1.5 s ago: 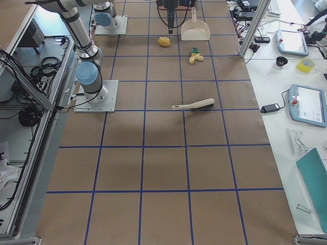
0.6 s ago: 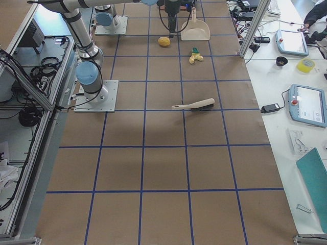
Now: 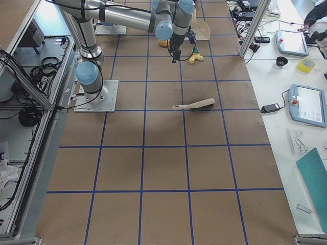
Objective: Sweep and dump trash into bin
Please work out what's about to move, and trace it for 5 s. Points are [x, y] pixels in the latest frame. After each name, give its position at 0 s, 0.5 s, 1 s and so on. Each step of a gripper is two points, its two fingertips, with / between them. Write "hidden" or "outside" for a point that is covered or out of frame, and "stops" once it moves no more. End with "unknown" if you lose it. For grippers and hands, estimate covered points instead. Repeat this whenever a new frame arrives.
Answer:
beige hand brush: [197, 105] [197, 105] [197, 105] [197, 105] [197, 105] [197, 105] [196, 98] [194, 92] [191, 81] [188, 69] [190, 56]
curved pale yellow food scrap: [196, 58] [196, 58] [196, 58] [196, 58] [196, 58] [196, 58] [196, 58] [196, 58] [196, 58] [196, 57] [198, 50]
robot's left gripper: outside [184, 5]/[195, 5] [190, 10]/[201, 10] [191, 11]/[202, 10] [191, 13]/[201, 12] [189, 15]/[199, 14] [192, 15]/[196, 15] [194, 14]/[198, 13] [196, 15]/[200, 15] [196, 19]/[199, 19] [195, 20]/[199, 20]
robot's right gripper: [171, 53]/[173, 62] [170, 74]/[175, 85] [173, 97]/[180, 107] [173, 102]/[180, 112] [173, 104]/[178, 113] [173, 105]/[178, 113] [174, 108]/[176, 111] [173, 95]/[174, 99] [169, 76]/[169, 79] [166, 63]/[166, 65] [170, 52]/[170, 54]

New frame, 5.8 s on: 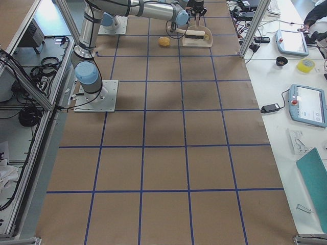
beige hand brush: [192, 34] [184, 41] [176, 48] [164, 49] [157, 45] [159, 41] [161, 39] [162, 38] [167, 45] [177, 60] [190, 77]
beige dustpan: [197, 35] [192, 31] [186, 26] [177, 27] [170, 29] [169, 30] [170, 30] [171, 30] [175, 21] hidden hidden
round yellow-orange lump: [164, 41] [164, 41] [164, 41] [164, 41] [164, 41] [165, 39] [166, 35] [167, 31] [171, 22] hidden hidden
green and yellow sponge piece: hidden hidden [182, 24] [174, 25] [167, 27] [166, 29] [167, 28] [167, 28] hidden hidden hidden
curved pale yellow food scrap: [202, 37] [196, 33] [191, 28] [181, 29] [175, 31] [175, 32] [176, 32] [176, 32] [181, 24] hidden hidden
robot's left gripper: [196, 21]/[199, 20] [196, 15]/[200, 16] [190, 11]/[194, 11] [179, 12]/[182, 13] [172, 14]/[176, 15] [171, 16]/[175, 17] [172, 16]/[176, 17] [172, 16]/[176, 17] [175, 11]/[179, 12] outside outside
robot's right gripper: [172, 29]/[171, 32] [170, 33]/[169, 36] [160, 39]/[159, 41] [145, 35]/[143, 36] [141, 32]/[138, 34] [141, 30]/[140, 33] [144, 21]/[142, 24] [146, 24]/[144, 26] [146, 39]/[145, 41] [159, 53]/[159, 55] [169, 71]/[169, 74]

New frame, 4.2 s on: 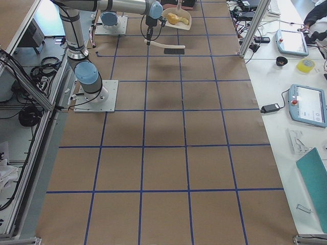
beige hand brush: [169, 48] [181, 66] [193, 83] [195, 93] [196, 99] [196, 101] stops
robot's left gripper: [178, 6]/[182, 6] outside outside outside outside outside outside outside outside outside outside
robot's right gripper: [149, 44]/[148, 45] [164, 59]/[163, 61] [171, 77]/[170, 80] [172, 91]/[172, 95] [172, 97]/[172, 100] [173, 100]/[173, 103] [174, 101]/[174, 105] [175, 101]/[175, 105] [177, 96]/[178, 107] [179, 84]/[180, 96] [176, 64]/[178, 77]

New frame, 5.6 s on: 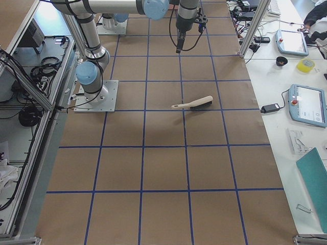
beige dustpan: hidden hidden [197, 7] [196, 14] [195, 23] [196, 27] [197, 28] [198, 28] [198, 28] stops
robot's left gripper: outside outside outside [195, 4]/[199, 4] [192, 12]/[195, 12] [195, 13]/[198, 13] [195, 15]/[199, 15] [195, 15]/[199, 15] [194, 15]/[198, 15] stops
robot's right gripper: [180, 42]/[178, 53] [177, 29]/[174, 39] [180, 25]/[177, 35] [178, 28]/[176, 39] [177, 30]/[175, 41] stops

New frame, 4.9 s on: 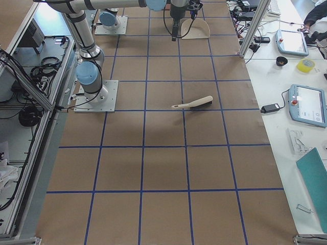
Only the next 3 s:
robot's left gripper: [191, 14]/[195, 14] [193, 10]/[198, 11] [195, 0]/[202, 5] outside/[198, 1] outside outside outside

